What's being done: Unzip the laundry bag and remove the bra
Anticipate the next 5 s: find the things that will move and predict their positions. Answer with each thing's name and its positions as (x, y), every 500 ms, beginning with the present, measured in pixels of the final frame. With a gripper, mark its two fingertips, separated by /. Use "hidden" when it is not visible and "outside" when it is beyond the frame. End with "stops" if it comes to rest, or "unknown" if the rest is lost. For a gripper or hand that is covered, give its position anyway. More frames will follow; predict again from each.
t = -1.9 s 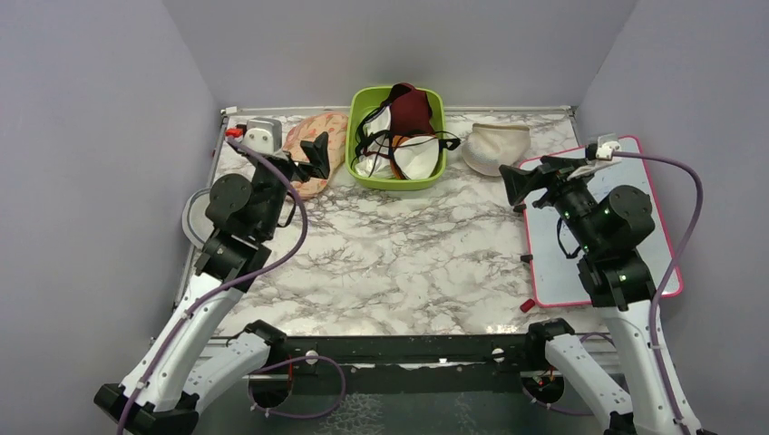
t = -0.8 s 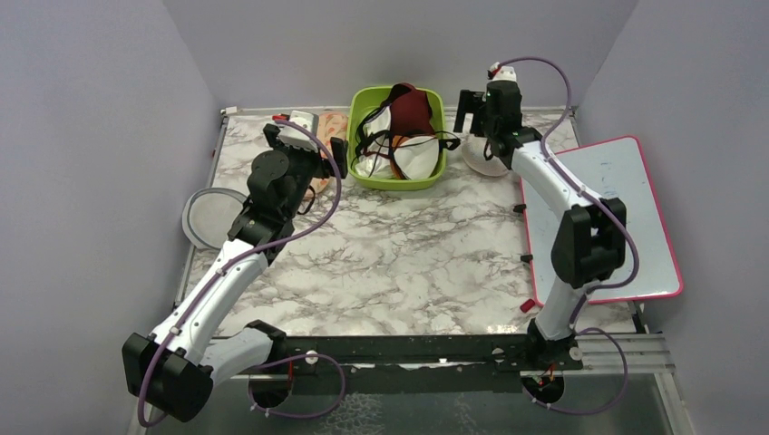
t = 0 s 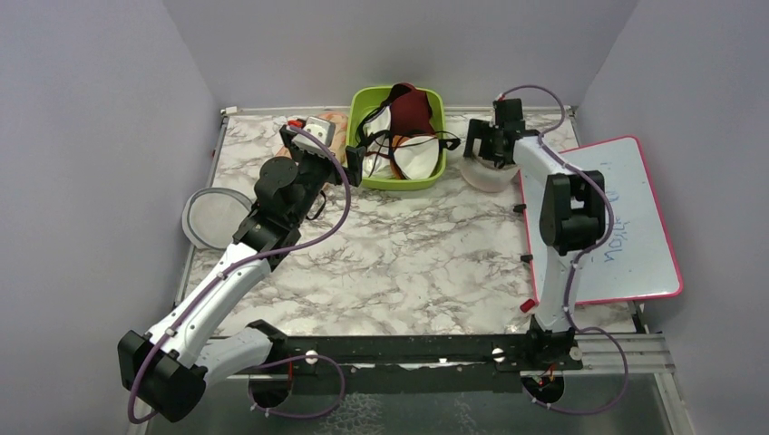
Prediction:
white mesh laundry bag: (490, 166) (474, 212) (460, 224) (452, 233) (453, 235) (452, 237) (413, 238) (403, 236) (401, 230) (408, 223) (409, 227)
robot's left gripper: (322, 132)/(365, 147) (324, 132)/(367, 148) (343, 143)/(381, 156) (405, 176)/(433, 192) (435, 218)/(449, 229) (436, 230)/(438, 231) (401, 228)/(403, 227) (395, 225)/(397, 223) (375, 235)/(397, 222) (352, 211)/(384, 229) (397, 227)/(401, 258)
robot's right gripper: (463, 155)/(493, 160) (433, 218)/(459, 217) (426, 222)/(453, 214) (464, 224)/(499, 225) (459, 234)/(488, 233) (452, 233)/(482, 231) (437, 232)/(463, 229) (426, 253)/(439, 254) (421, 235)/(422, 235) (427, 217)/(428, 217) (428, 227)/(428, 227)

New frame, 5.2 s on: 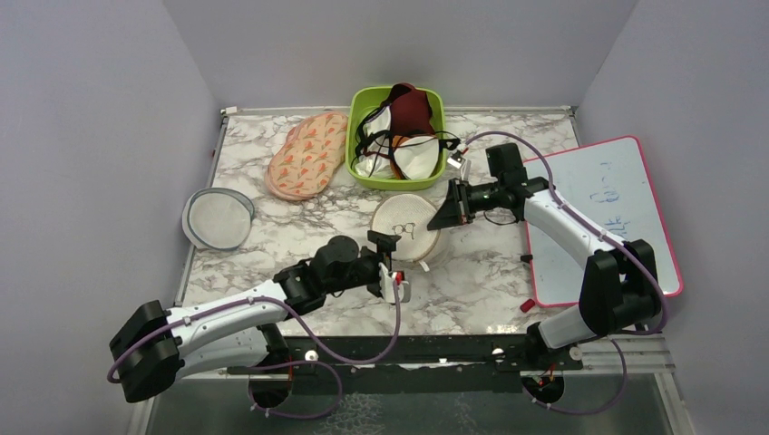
robot's left gripper: (402, 238)/(402, 271) (405, 246)/(404, 259) (406, 239)/(407, 243) (406, 224)/(408, 228) (414, 227)/(416, 230) (409, 222)/(411, 224) stops
robot's right gripper: (428, 227)/(428, 227) (428, 229)/(428, 228) (427, 221)/(434, 219) (445, 212)/(463, 201) (424, 247)/(430, 240) (425, 242)/(433, 225) (423, 242)/(431, 219) (415, 224)/(420, 210) (410, 224)/(414, 212) (410, 219)/(414, 209) (416, 215)/(419, 209)

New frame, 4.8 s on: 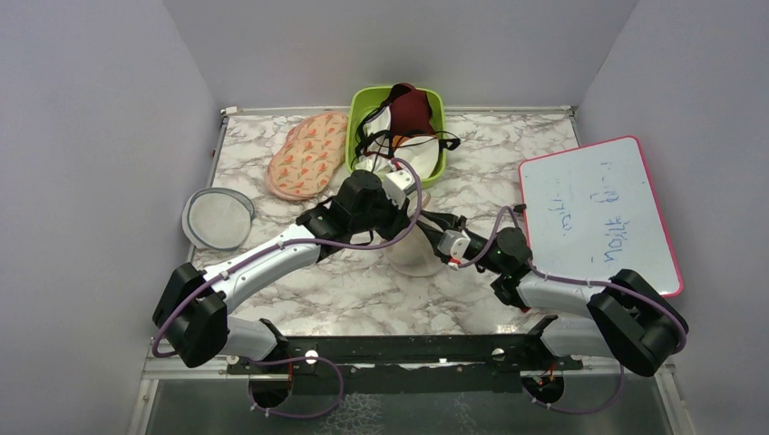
robot's left gripper: (409, 220)/(411, 222) (409, 220)/(411, 223) (409, 221)/(412, 223) (410, 220)/(412, 222) (410, 218)/(412, 220) (404, 220)/(406, 223) (408, 226)/(414, 237) (413, 223)/(424, 235) (423, 224)/(427, 227) (421, 225)/(428, 231) (418, 231)/(422, 234)
robot's right gripper: (415, 218)/(418, 210) (415, 216)/(419, 208) (410, 219)/(414, 209) (414, 211)/(416, 208) (421, 203)/(422, 201) (430, 194)/(432, 193) (421, 206)/(423, 205) (424, 214)/(425, 213) stops

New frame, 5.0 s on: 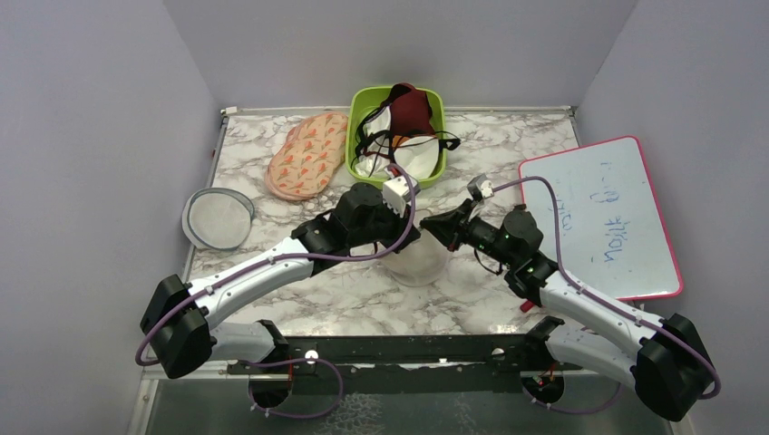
white mesh laundry bag: (413, 244) (415, 249) (421, 253) (434, 245) (433, 249) stops
robot's left gripper: (418, 231)/(421, 234) (415, 234)/(418, 237) (418, 238)/(420, 242) (427, 229)/(434, 237) (432, 226)/(434, 229) (428, 227)/(430, 230) (425, 231)/(427, 233) (428, 227)/(436, 237) (433, 223)/(435, 226) (427, 226)/(429, 229) (425, 227)/(430, 233)
robot's right gripper: (422, 219)/(423, 218) (432, 208)/(433, 207) (436, 208)/(437, 207) (437, 213)/(437, 212) (436, 216)/(437, 214) (441, 209)/(441, 208) (443, 204)/(443, 204) (439, 208)/(439, 207) (438, 212)/(438, 211) (444, 205)/(444, 205) (446, 207)/(446, 207)

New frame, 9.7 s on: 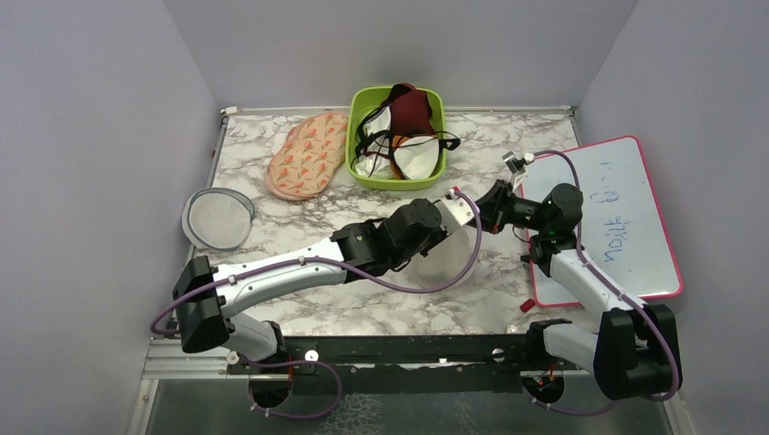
white mesh laundry bag: (437, 250) (433, 251) (429, 252) (423, 251) (416, 251) (416, 253) (421, 242) (419, 236) (412, 239) (408, 237) (404, 229)
robot's left gripper: (436, 220)/(438, 223) (422, 227)/(424, 230) (420, 231)/(422, 234) (415, 223)/(417, 226) (411, 226)/(413, 229) (407, 213)/(418, 232) (364, 217)/(394, 233) (368, 207)/(390, 209) (388, 214)/(396, 216) (387, 211)/(388, 212) (377, 200)/(379, 201)
robot's right gripper: (453, 215)/(453, 214) (449, 214)/(449, 214) (441, 220)/(440, 220) (443, 211)/(446, 199) (422, 239)/(420, 213) (409, 224)/(409, 222) (433, 209)/(434, 208) (424, 210)/(424, 210) (416, 214)/(417, 214) (410, 214)/(421, 204) (414, 237)/(435, 225)

